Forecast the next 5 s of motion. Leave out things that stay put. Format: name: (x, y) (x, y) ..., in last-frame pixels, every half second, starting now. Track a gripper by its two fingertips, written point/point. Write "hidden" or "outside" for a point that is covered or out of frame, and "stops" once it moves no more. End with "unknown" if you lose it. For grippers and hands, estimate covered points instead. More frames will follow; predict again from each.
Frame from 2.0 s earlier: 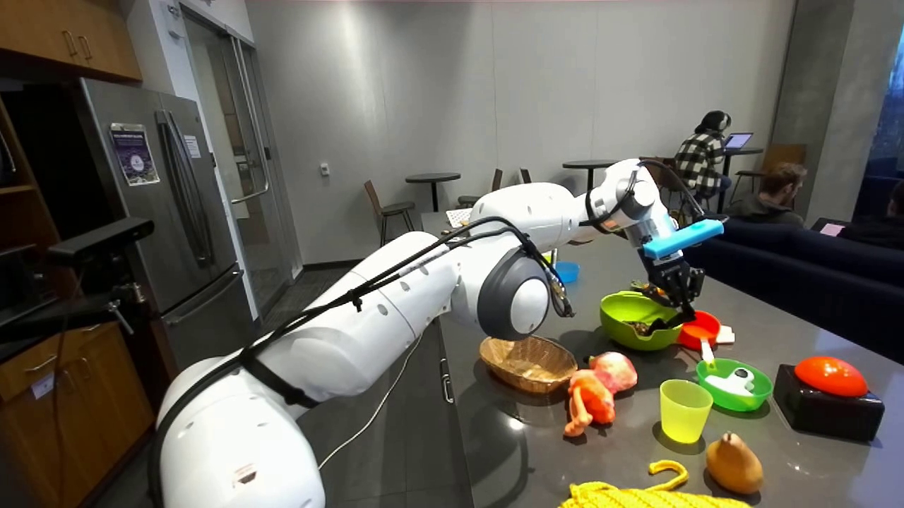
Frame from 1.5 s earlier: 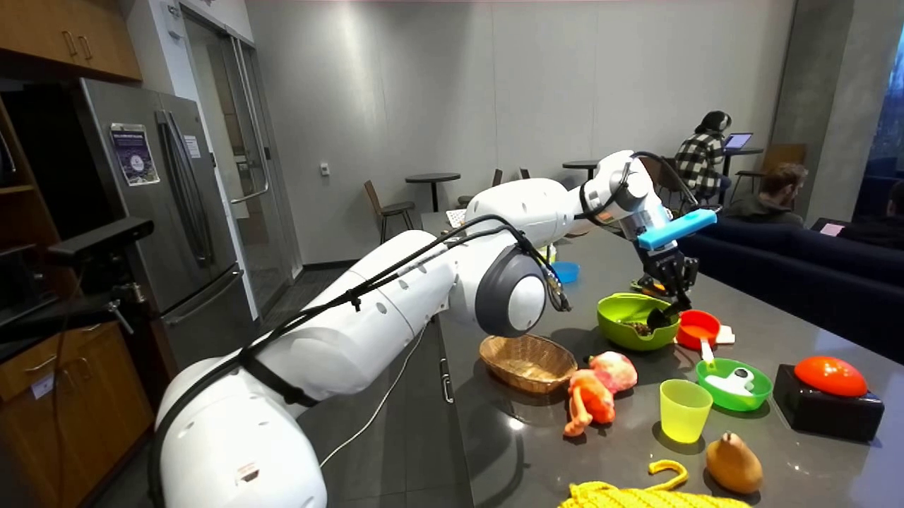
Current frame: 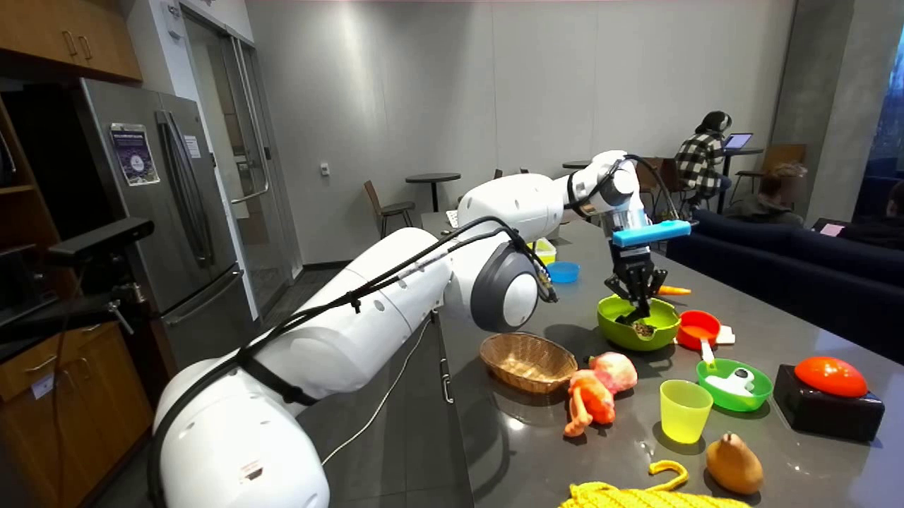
black spoon: (631, 316) (628, 317) (644, 326) (652, 327) (642, 323) (635, 321) (655, 327) (666, 328) (657, 323) (638, 317) (625, 311)
gripper: (646, 315)/(644, 315) (641, 315)/(639, 315) (658, 326)/(656, 327) (669, 329)/(667, 329) (660, 327)/(658, 328) (643, 321)/(641, 321) (667, 329)/(665, 329) (689, 336)/(686, 337) (678, 328)/(676, 329) (664, 322)/(662, 323) (634, 312)/(632, 313)

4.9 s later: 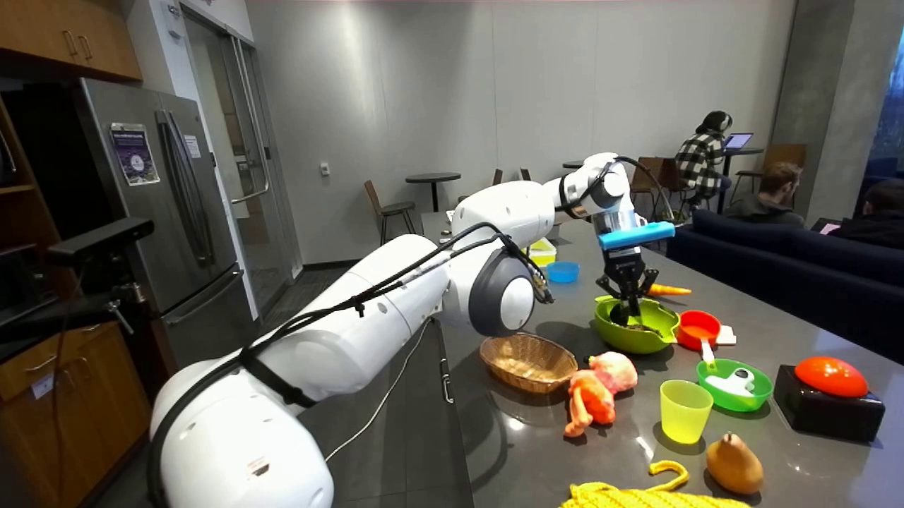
black spoon: (623, 312) (636, 307) (646, 304) (640, 315) (633, 320) (633, 322) (635, 322) (636, 318) (636, 323) stops
gripper: (636, 314)/(635, 314) (636, 303)/(634, 303) (655, 309)/(652, 309) (647, 314)/(645, 314) (640, 319)/(638, 319) (638, 321)/(635, 321) (645, 321)/(643, 321) (646, 314)/(644, 314) (646, 322)/(644, 322) (651, 328)/(649, 328) (649, 330)/(647, 330)

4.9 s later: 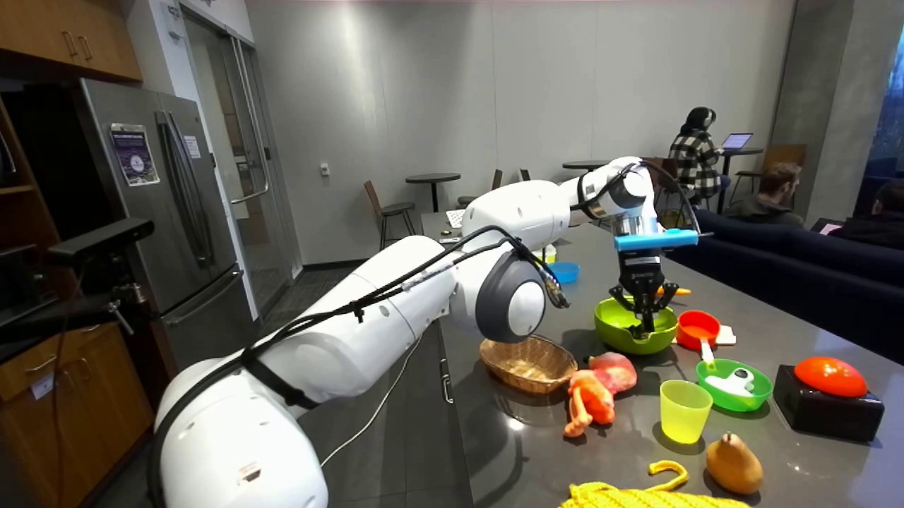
black spoon: (640, 329) (637, 327) (641, 327) (646, 327) (650, 328) (654, 329) (658, 330) (659, 330) (651, 324) (637, 321) (625, 319)
gripper: (650, 330)/(647, 330) (647, 330)/(645, 330) (645, 327)/(643, 327) (652, 330)/(650, 330) (671, 329)/(669, 329) (671, 330)/(668, 331) (669, 335)/(667, 335) (672, 332)/(669, 333) (663, 324)/(661, 324) (634, 313)/(633, 313) (647, 314)/(646, 315)

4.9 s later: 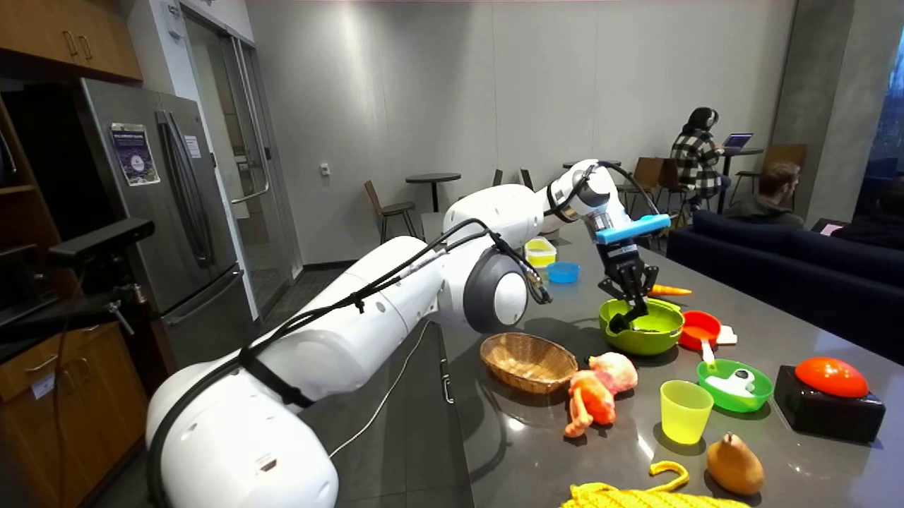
black spoon: (624, 319) (630, 316) (636, 314) (636, 308) (654, 291) (646, 290) (617, 280) (620, 291) (622, 303) (624, 309) (634, 296)
gripper: (643, 313)/(642, 313) (665, 325)/(663, 326) (667, 320)/(665, 321) (647, 309)/(645, 310) (660, 290)/(658, 290) (672, 284)/(670, 285) (632, 264)/(630, 264) (639, 280)/(637, 280) (648, 305)/(646, 305) (649, 307)/(647, 307) (651, 290)/(649, 290)

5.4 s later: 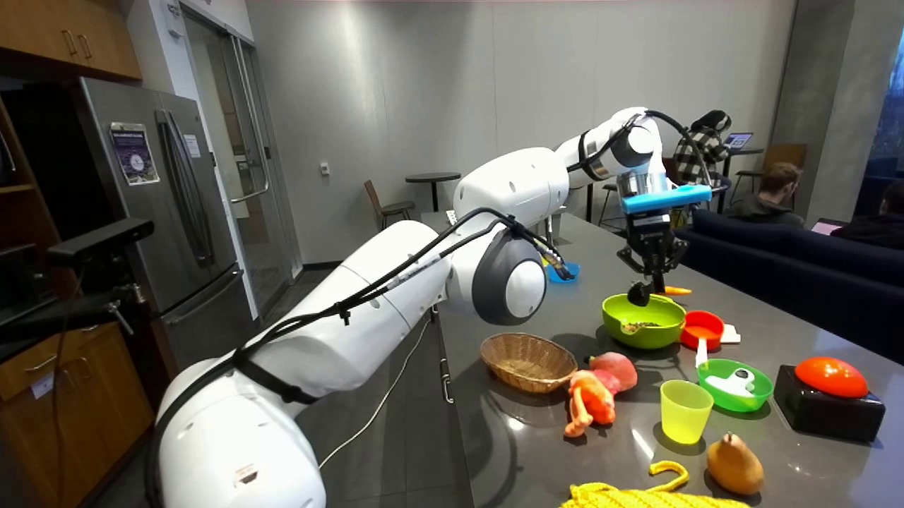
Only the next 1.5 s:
black spoon: (644, 289) (645, 309) (646, 326) (646, 326)
gripper: (660, 291)/(658, 291) (667, 312)/(661, 313) (680, 312)/(648, 314) (678, 275)/(631, 280)

